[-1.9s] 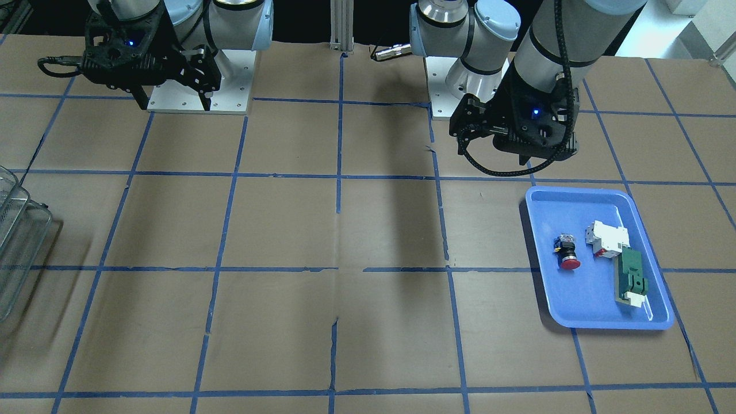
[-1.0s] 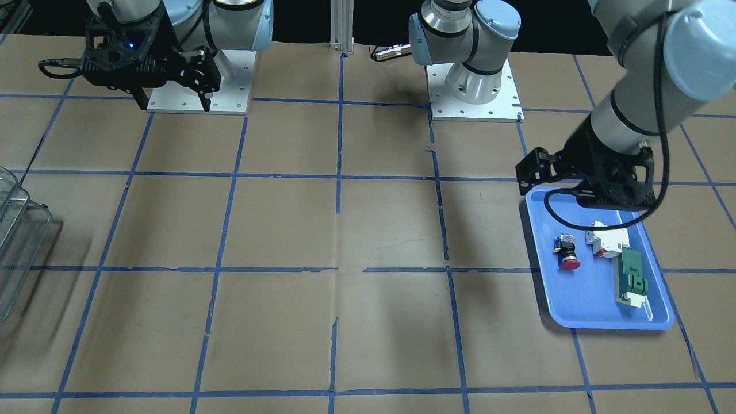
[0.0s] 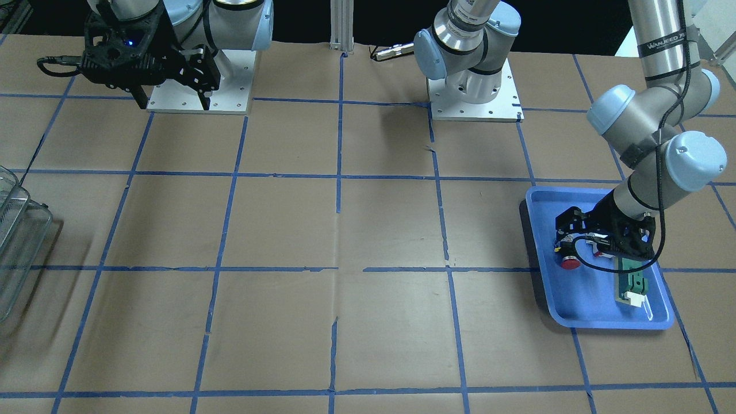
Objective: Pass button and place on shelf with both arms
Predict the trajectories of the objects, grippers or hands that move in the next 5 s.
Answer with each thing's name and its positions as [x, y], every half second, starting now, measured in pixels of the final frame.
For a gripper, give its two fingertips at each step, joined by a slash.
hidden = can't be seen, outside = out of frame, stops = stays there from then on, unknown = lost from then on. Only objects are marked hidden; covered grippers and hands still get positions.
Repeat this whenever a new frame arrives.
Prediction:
red-capped push button: [567, 252] [567, 252] [568, 253] [568, 253] [504, 245] [438, 237] [365, 223] [301, 192] [266, 175] [250, 166] [234, 158]
robot's left gripper: [595, 247]/[557, 239] [582, 247]/[546, 238] [574, 242]/[545, 234] [570, 244]/[555, 238] [553, 260]/[540, 246] [485, 263]/[477, 246] [379, 242]/[379, 225] [304, 209]/[307, 192] [272, 195]/[275, 178] [254, 190]/[256, 173] [249, 186]/[252, 169]
robot's right gripper: [204, 106]/[145, 105] [204, 106]/[145, 105] [201, 107]/[142, 105] [197, 108]/[138, 106] [197, 109]/[137, 106] [194, 117]/[140, 110] [208, 130]/[176, 115] [205, 144]/[197, 122] [206, 160]/[206, 130] [213, 163]/[215, 131] [214, 160]/[218, 127]

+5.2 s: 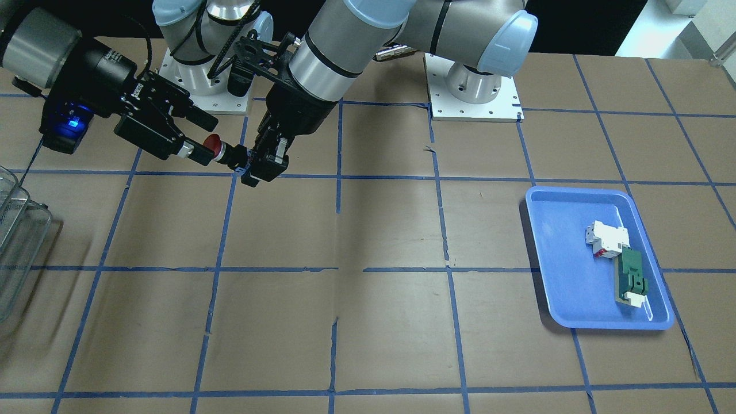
red-capped push button: [227, 154] [226, 154] [226, 154] [225, 154] [225, 153] [224, 153] [224, 154] [223, 155] [203, 164] [180, 174] [166, 181]
robot's left gripper: [247, 184]/[250, 167] [246, 182]/[249, 165] [247, 182]/[249, 165] [247, 183]/[249, 166] [246, 183]/[249, 166] [246, 183]/[249, 165] [246, 183]/[249, 165] [246, 184]/[249, 162] [250, 189]/[256, 149] [291, 197]/[289, 154] [383, 199]/[366, 156]
robot's right gripper: [212, 158]/[216, 126] [213, 165]/[217, 133] [214, 169]/[220, 135] [216, 174]/[223, 139] [217, 177]/[224, 141] [223, 176]/[228, 148] [227, 172]/[230, 155] [226, 172]/[229, 155] [222, 172]/[225, 157] [199, 182]/[203, 169] [149, 193]/[147, 184]

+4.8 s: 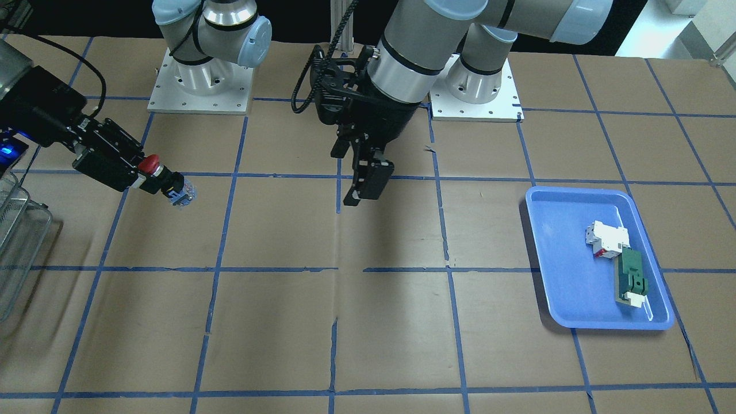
robot's left gripper: [345, 204]/[334, 160] [443, 193]/[416, 151] [503, 179]/[463, 142] [515, 167]/[464, 144] [526, 155]/[472, 144] [539, 149]/[485, 150] [532, 164]/[479, 166] [527, 166]/[473, 167] stops
robot's right gripper: [166, 191]/[169, 180] [107, 190]/[96, 184] outside outside outside outside outside outside outside [134, 134]/[71, 136] [197, 113]/[138, 110]

